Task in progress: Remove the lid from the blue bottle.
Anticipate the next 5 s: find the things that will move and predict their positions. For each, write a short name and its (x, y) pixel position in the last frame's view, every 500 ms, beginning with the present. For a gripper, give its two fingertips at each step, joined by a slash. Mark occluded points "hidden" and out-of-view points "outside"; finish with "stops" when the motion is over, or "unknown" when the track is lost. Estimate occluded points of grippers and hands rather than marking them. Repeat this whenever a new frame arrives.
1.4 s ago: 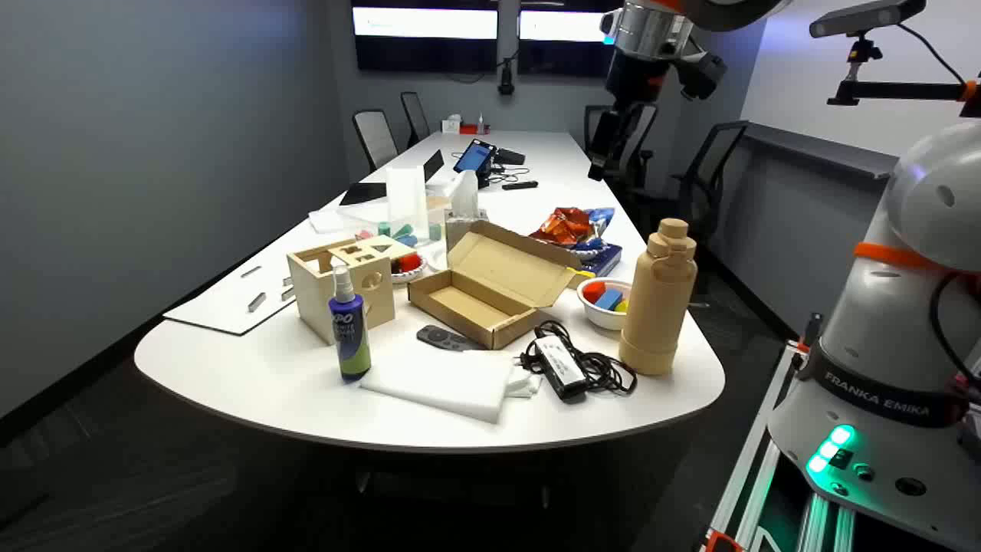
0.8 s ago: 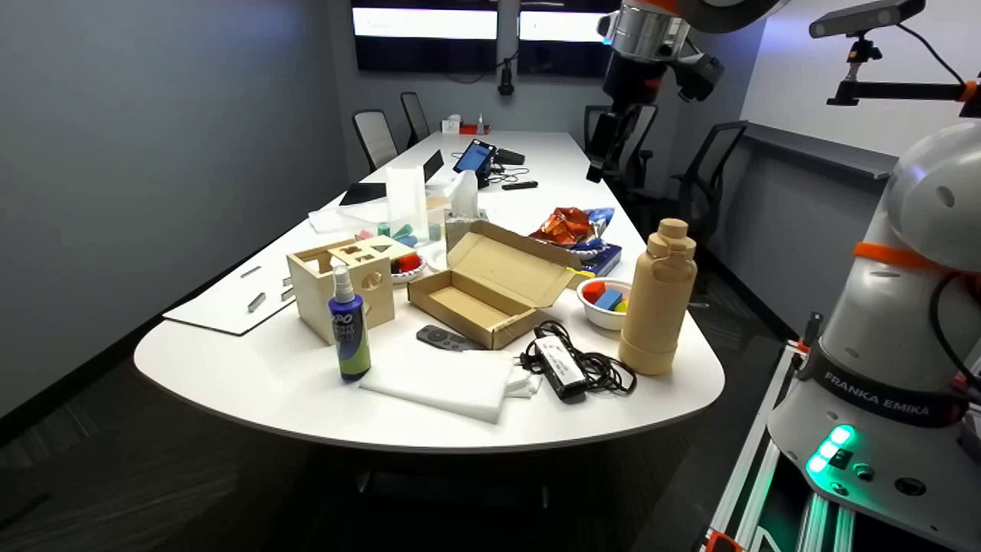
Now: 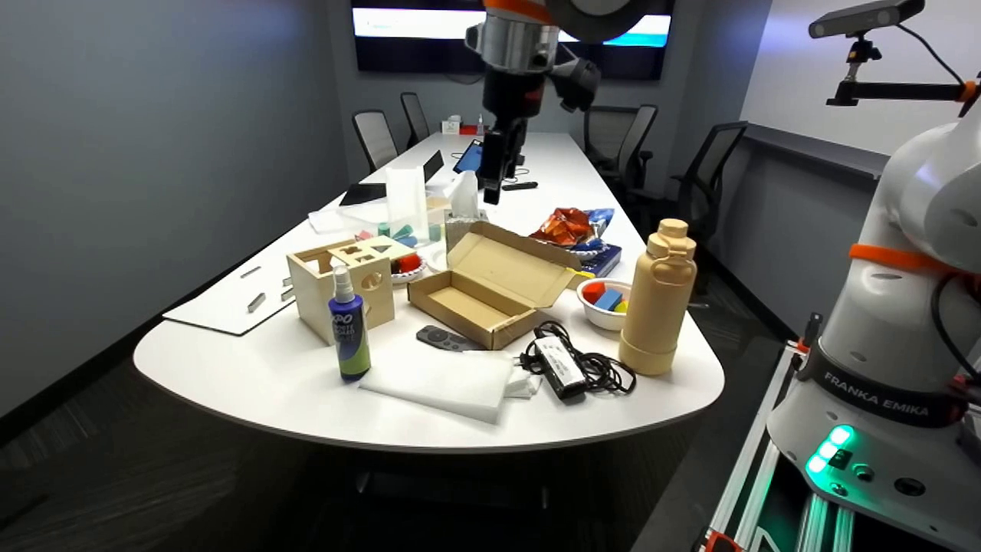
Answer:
gripper: (508, 177)/(494, 202) (445, 207)/(430, 231) (396, 227)/(378, 252) (370, 249)/(352, 277) (360, 253)/(341, 282) (350, 255)/(330, 284) (352, 253)/(332, 282) (357, 255)/(336, 284) (356, 257)/(336, 286) (354, 265)/(341, 284) (350, 268)/(342, 279)

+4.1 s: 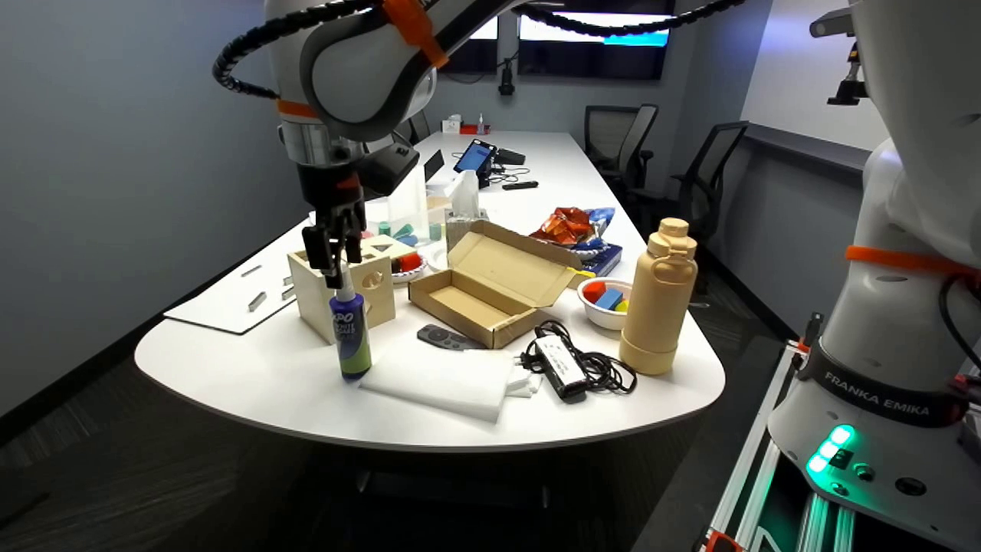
clear plastic bottle cap: (342, 278) (341, 277) (340, 276) (336, 270) (322, 250) (332, 221) (362, 257) (393, 298) (397, 314) (399, 329) (403, 338)
gripper: (355, 261)/(338, 285) (354, 265)/(341, 283) (347, 267)/(341, 275) (342, 259)/(336, 267) (330, 239)/(323, 246) (340, 210)/(333, 217) (387, 249)/(381, 256) (404, 292)/(397, 299) (405, 311)/(398, 317) (407, 325)/(400, 332) (411, 313)/(389, 334)

